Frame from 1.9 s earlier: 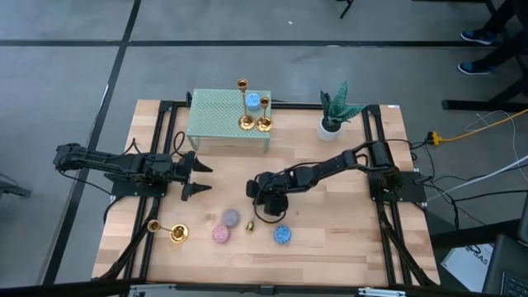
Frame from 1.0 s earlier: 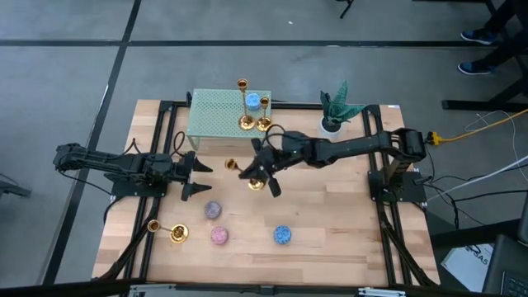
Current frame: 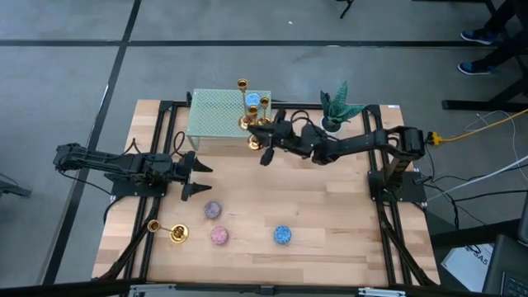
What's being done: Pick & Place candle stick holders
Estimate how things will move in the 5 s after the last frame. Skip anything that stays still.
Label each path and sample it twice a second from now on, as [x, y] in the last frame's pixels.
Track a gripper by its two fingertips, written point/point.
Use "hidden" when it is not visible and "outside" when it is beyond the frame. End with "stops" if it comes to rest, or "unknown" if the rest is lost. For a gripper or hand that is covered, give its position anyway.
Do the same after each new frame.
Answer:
short gold candlestick holder: [255, 130] [258, 130] [257, 129] [250, 126] [246, 126] [247, 124] [248, 121] [249, 121] [249, 123] stops
robot's right gripper: [248, 127]/[248, 126] [253, 126]/[253, 125] [252, 129]/[252, 128] [243, 123]/[243, 122] [240, 125]/[240, 124] [241, 120]/[242, 118] [241, 120]/[242, 119] [243, 118]/[243, 117] stops

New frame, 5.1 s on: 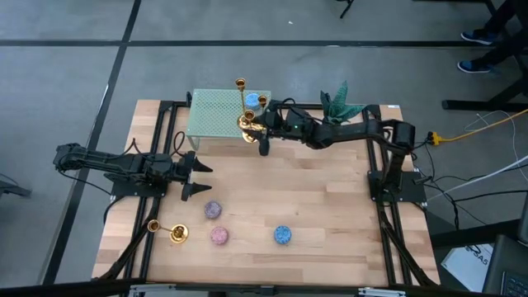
robot's right gripper: [244, 129]/[246, 120] [246, 130]/[248, 123] [249, 127]/[249, 126] [250, 129]/[250, 129] [251, 127]/[251, 126] [249, 126]/[249, 126] [249, 121]/[250, 121] [250, 123]/[251, 120] [248, 125]/[251, 116] [257, 131]/[261, 120] [269, 119]/[273, 113]

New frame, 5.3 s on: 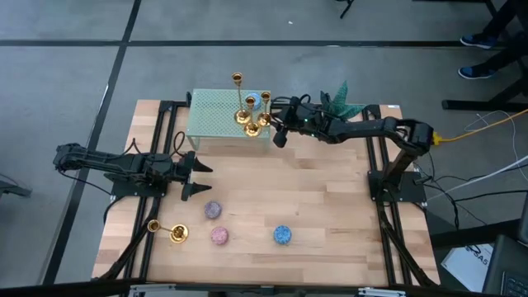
robot's right gripper: [268, 120]/[270, 114] [266, 118]/[269, 112] [258, 114]/[260, 109] [252, 109]/[252, 108] [250, 111]/[252, 107] [251, 111]/[254, 104] [257, 114]/[260, 106] [264, 123]/[268, 115] [256, 138]/[256, 136] [253, 131]/[253, 131] [251, 128]/[251, 128]

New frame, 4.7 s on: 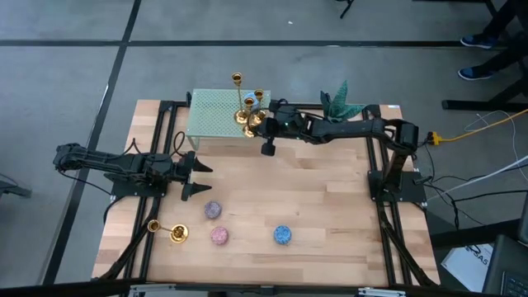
robot's left gripper: [213, 172]/[212, 187] [213, 172]/[212, 187] [213, 175]/[211, 191] [212, 189]/[201, 206] [215, 178]/[208, 197] [213, 187]/[204, 203] [206, 200]/[197, 208] [197, 209]/[187, 217] [182, 188]/[176, 200] [150, 186]/[143, 196] [152, 191]/[141, 202]
robot's right gripper: [253, 129]/[253, 128] [251, 125]/[251, 125] [252, 124]/[253, 123] [259, 163]/[261, 156] [260, 176]/[265, 169] [258, 177]/[262, 171] [258, 178]/[262, 171] [258, 178]/[262, 171] [257, 173]/[262, 166] stops

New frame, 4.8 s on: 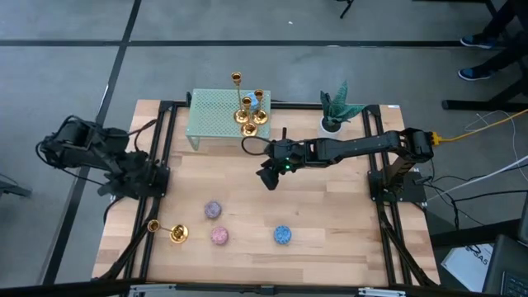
tall gold candlestick holder: [169, 231] [169, 231] [170, 231] [171, 232] [172, 232] [167, 233] [203, 191] [224, 141] [219, 105] [221, 106] [222, 108]
robot's left gripper: [149, 189]/[140, 199] [161, 202]/[147, 211] [166, 212]/[152, 219] [174, 222]/[160, 230] [173, 233]/[164, 238] [177, 231]/[176, 232] [208, 178]/[207, 179] [223, 123]/[224, 123] [221, 87]/[222, 87] [232, 90]/[233, 91] [231, 91]/[234, 93]
robot's right gripper: [257, 173]/[262, 166] [258, 174]/[261, 166] [258, 174]/[261, 165] [259, 174]/[261, 165] [259, 174]/[261, 165] [259, 174]/[261, 165] [260, 174]/[262, 164] [275, 151]/[276, 140] [280, 139]/[281, 128] stops

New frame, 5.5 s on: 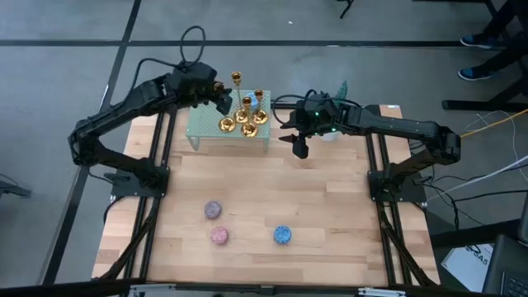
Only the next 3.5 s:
short gold candlestick holder: [248, 118] [248, 118] [248, 118] [248, 118] [247, 119] [250, 121] [259, 127] [268, 133]
tall gold candlestick holder: [238, 101] [238, 101] [238, 101] [238, 101] [238, 101] [242, 103] [252, 108] [262, 113]
short gold candlestick holder: [259, 109] [259, 109] [259, 109] [259, 109] [259, 109] [262, 112] [271, 118] [281, 124]
tall gold candlestick holder: [224, 110] [224, 110] [224, 110] [224, 110] [224, 110] [227, 111] [237, 115] [246, 119]
light blue round tin: [252, 100] [252, 100] [252, 100] [252, 100] [251, 100] [255, 103] [265, 108] [275, 114]
mint green perforated shelf: [229, 116] [229, 116] [229, 116] [229, 116] [229, 116] [232, 117] [242, 121] [251, 125]
robot's left gripper: [223, 84]/[230, 90] [213, 66]/[222, 75] [191, 89]/[200, 97] [192, 91]/[199, 98] stops
robot's right gripper: [280, 139]/[281, 128] [284, 144]/[285, 134] [278, 147]/[281, 137] [266, 146]/[270, 137] [263, 140]/[265, 135] [262, 145]/[262, 144] [266, 151]/[266, 151] [280, 158]/[280, 158]

